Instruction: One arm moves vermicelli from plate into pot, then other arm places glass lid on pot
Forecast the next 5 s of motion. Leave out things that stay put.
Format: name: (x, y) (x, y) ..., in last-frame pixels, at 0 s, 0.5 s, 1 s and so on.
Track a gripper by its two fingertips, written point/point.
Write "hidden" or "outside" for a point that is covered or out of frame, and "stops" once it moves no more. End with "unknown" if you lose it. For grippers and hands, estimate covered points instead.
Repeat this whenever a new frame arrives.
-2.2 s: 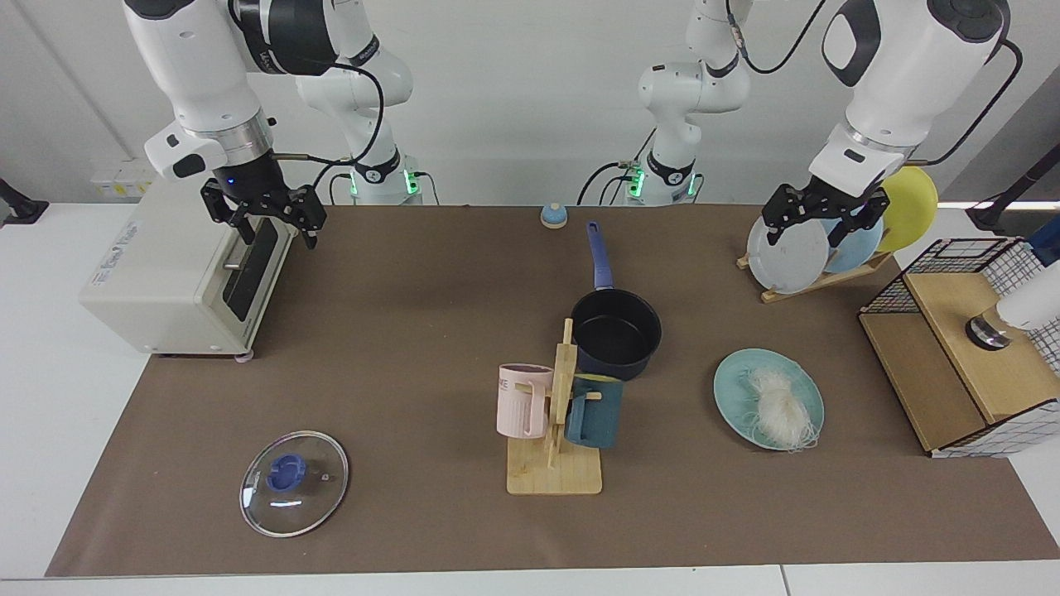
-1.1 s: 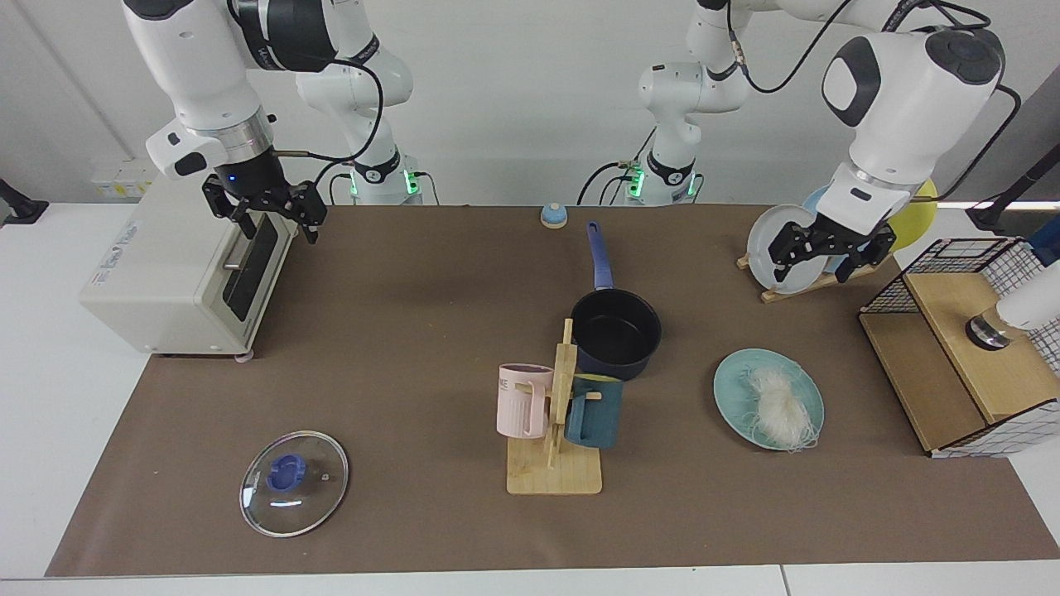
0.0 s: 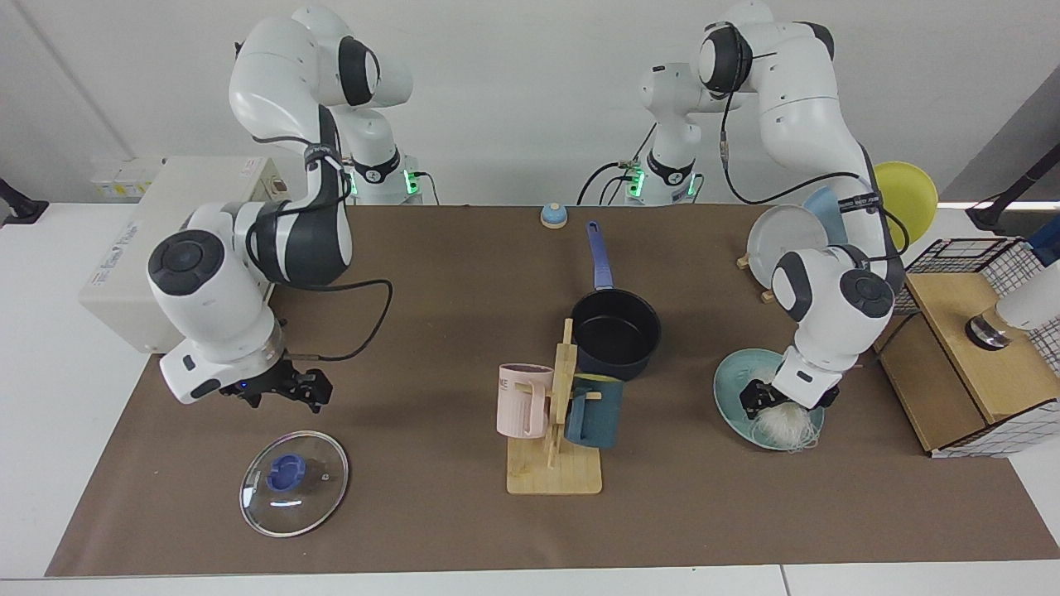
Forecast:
white vermicelli bundle: (782, 416) (784, 422) (798, 403) (798, 330) (731, 303) (641, 301) (624, 339) (615, 339) stops
glass lid with blue knob: (293, 483) (293, 483) (293, 483) (293, 483) (292, 484) (291, 485) (263, 396) (276, 298) (349, 287) (459, 264) (558, 288)
robot's left gripper: (751, 415)/(797, 414) (754, 420)/(784, 419) (774, 410)/(795, 410) (777, 312)/(799, 312) (711, 302)/(731, 302) (623, 300)/(642, 299) (606, 339)/(623, 337) (595, 339)/(621, 336) (621, 306)/(668, 298) (746, 309)/(799, 308) (789, 270)/(845, 270)
robot's right gripper: (261, 403)/(317, 408) (255, 439)/(310, 440) (258, 454)/(312, 455) (257, 464)/(311, 465) (266, 471)/(308, 472) (272, 471)/(307, 471) (240, 377)/(278, 378) (256, 280)/(291, 280) (308, 276)/(342, 276) (453, 241)/(486, 243) (550, 269)/(583, 271)

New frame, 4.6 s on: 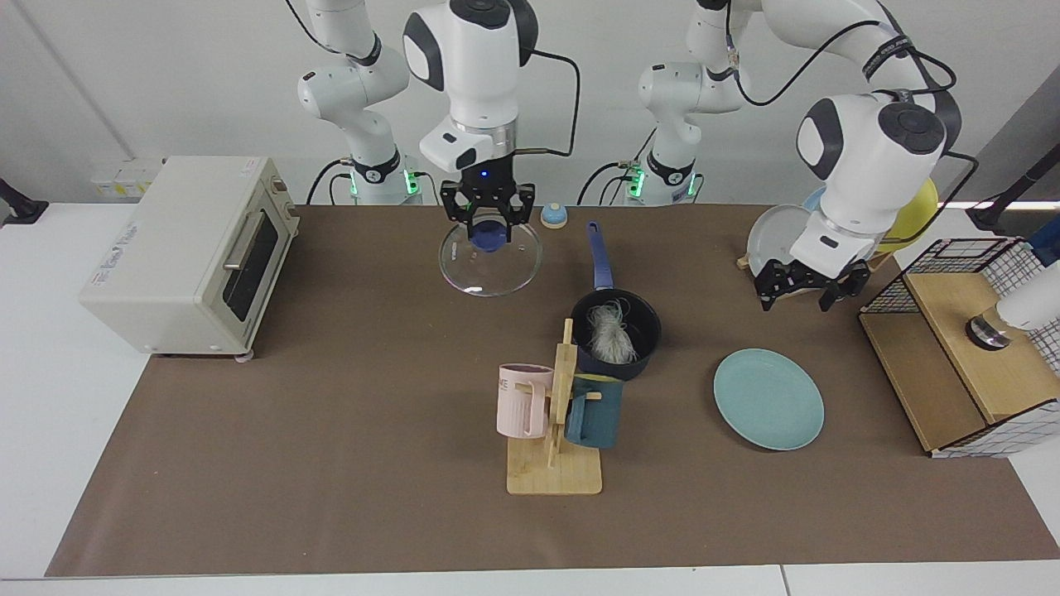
glass lid with blue knob: (490, 257) (581, 298) (610, 318) (614, 329) (614, 329) (610, 326) (605, 321) (609, 318) (615, 320) stops
robot's left gripper: (771, 306)/(824, 306) (791, 255)/(848, 255) (787, 241)/(843, 241) (781, 242)/(838, 241) stops
robot's right gripper: (478, 239)/(511, 240) (570, 283)/(601, 284) (599, 304)/(629, 303) (598, 318)/(628, 314) (598, 316)/(627, 313) (593, 311)/(622, 308) (589, 307)/(617, 304) (595, 304)/(624, 300) (603, 307)/(631, 304) stops

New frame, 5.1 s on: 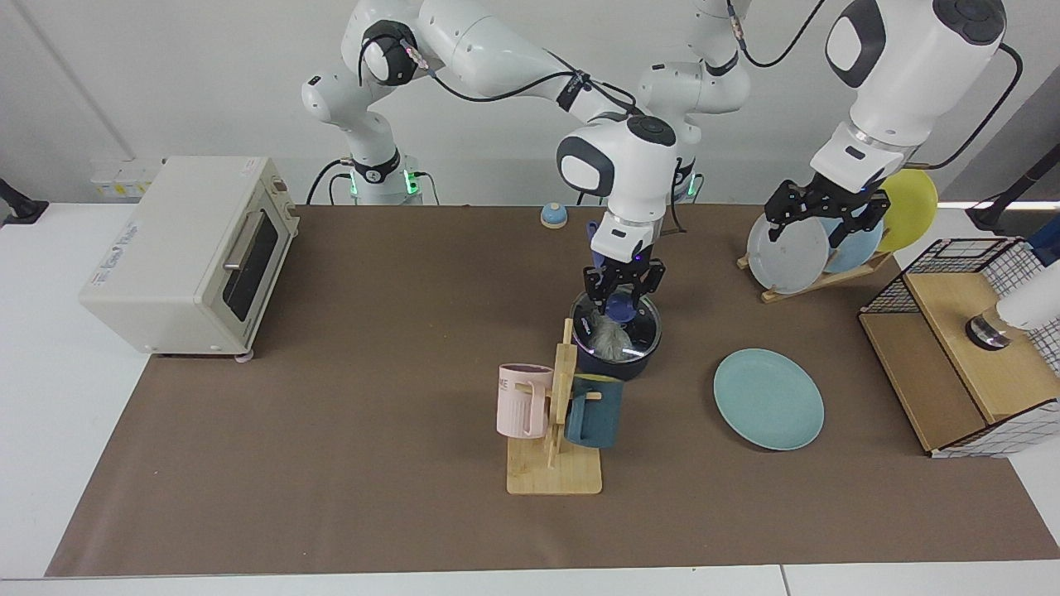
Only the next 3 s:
robot's right gripper: (603, 313)/(631, 309) (604, 315)/(632, 311) (594, 313)/(638, 307) (543, 269)/(596, 268) (379, 253)/(436, 258) (266, 263)/(326, 268) (279, 259)/(338, 261)

